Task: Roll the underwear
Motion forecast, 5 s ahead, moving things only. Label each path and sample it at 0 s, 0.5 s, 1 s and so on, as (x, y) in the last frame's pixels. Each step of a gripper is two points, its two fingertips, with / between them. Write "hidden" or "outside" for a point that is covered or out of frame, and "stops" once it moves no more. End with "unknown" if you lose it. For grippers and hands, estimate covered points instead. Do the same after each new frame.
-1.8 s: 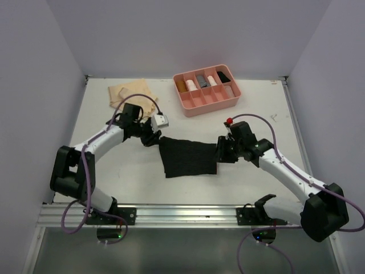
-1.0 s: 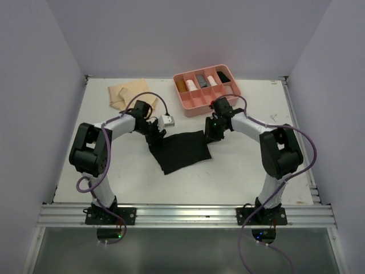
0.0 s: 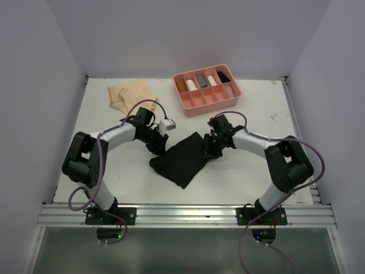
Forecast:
black striped underwear: (182, 160) (185, 152) (187, 150) stops
robot's left gripper: (163, 152)/(165, 155) (171, 158)/(174, 160) (168, 139)/(169, 148) (168, 142)/(170, 151) (168, 141)/(171, 149) (169, 141)/(172, 149) (169, 141)/(172, 150) (169, 144)/(171, 153) (173, 159)/(172, 168) (178, 168)/(175, 180) (175, 174)/(175, 174)
robot's right gripper: (200, 159)/(203, 159) (198, 126)/(201, 127) (203, 154)/(207, 156) (206, 169)/(206, 169) (213, 171)/(213, 171) (205, 172)/(205, 172) (203, 169)/(203, 169) (201, 168)/(201, 168) (202, 171)/(202, 171) (204, 172)/(204, 172) (207, 172)/(207, 172)

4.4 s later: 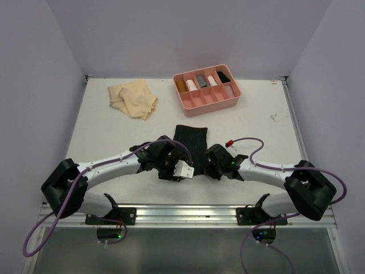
robot's left gripper: (178, 166)/(175, 178) (176, 173)/(175, 175) (175, 175)/(175, 175) (175, 175)/(175, 175) (175, 176)/(175, 176) (175, 175)/(175, 175) (174, 174)/(174, 174) (173, 171)/(173, 171) (174, 171)/(174, 171) (171, 167)/(171, 167) (164, 167)/(164, 167)
robot's right gripper: (204, 172)/(204, 172) (205, 172)/(205, 172) (211, 171)/(211, 171) (211, 174)/(215, 176) (209, 171)/(211, 173) (201, 158)/(201, 158) (191, 160)/(191, 160) (195, 151)/(195, 151) (201, 167)/(201, 167) (197, 167)/(197, 167) (198, 167)/(198, 167)

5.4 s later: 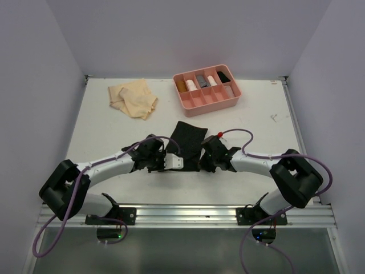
robot's left gripper: (161, 165)/(161, 165) (161, 164)/(161, 166) (171, 156)/(171, 164) (183, 153)/(184, 158) (184, 153)/(185, 158) (187, 154)/(187, 154) (193, 158)/(193, 158) (185, 144)/(186, 148) (186, 152)/(187, 154) (185, 151)/(187, 153) (183, 150)/(186, 152)
robot's right gripper: (198, 167)/(198, 167) (198, 169)/(198, 169) (198, 165)/(201, 166) (211, 159)/(213, 160) (213, 159)/(216, 161) (214, 160)/(217, 162) stops

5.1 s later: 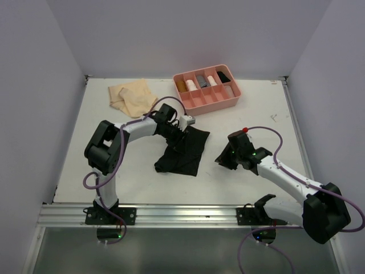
robot's left gripper: (183, 149)/(185, 152) (181, 148)/(184, 151) (183, 151)/(184, 152) (187, 155)/(187, 155) (197, 166)/(197, 170) (174, 130)/(178, 134) (167, 132)/(171, 135) (169, 132)/(173, 136) (174, 130)/(178, 132) stops
robot's right gripper: (216, 160)/(219, 162) (216, 160)/(219, 162) (216, 160)/(219, 162) (216, 160)/(219, 162) (217, 158)/(220, 161) (208, 140)/(212, 142) (205, 132)/(207, 134) (202, 136)/(208, 141) (198, 134)/(202, 137) (199, 138)/(204, 141) (201, 140)/(205, 143)

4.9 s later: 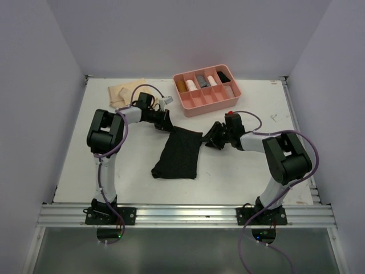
robot's left gripper: (175, 131)/(176, 131) (175, 132)/(176, 132) (175, 132)/(176, 132) (175, 132)/(176, 132) (175, 132)/(176, 132) (176, 132)/(176, 132) (176, 132)/(176, 132) (176, 132)/(176, 132) (175, 132)/(175, 133) (164, 131)/(166, 134) (165, 164)/(166, 168)
robot's right gripper: (201, 140)/(206, 144) (200, 135)/(203, 138) (199, 134)/(204, 139) (199, 133)/(204, 138) (198, 133)/(203, 137) (196, 133)/(201, 137) (199, 131)/(204, 136) (197, 133)/(202, 138) stops

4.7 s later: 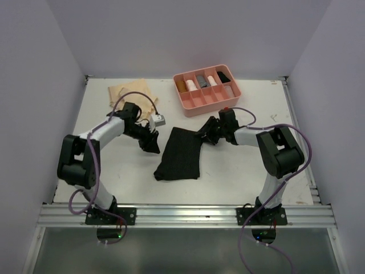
black striped underwear: (181, 155) (180, 155) (175, 153) (174, 152) (175, 152) (176, 153) (178, 155) (182, 156) (181, 155) stops
robot's left gripper: (159, 148)/(160, 152) (163, 166)/(164, 168) (156, 160)/(157, 162) (151, 157)/(153, 161) (169, 150)/(169, 154) (163, 160)/(164, 164) (155, 150)/(157, 153) (165, 131)/(167, 135) (157, 142)/(159, 143) (159, 129)/(161, 130) (163, 154)/(164, 156)
robot's right gripper: (195, 135)/(201, 140) (195, 135)/(201, 140) (195, 135)/(201, 140) (195, 135)/(201, 140) (201, 128)/(205, 131) (190, 133)/(191, 134) (200, 154)/(201, 155) (187, 133)/(191, 134) (198, 139)/(200, 141) (198, 133)/(201, 136) (195, 155)/(198, 157)

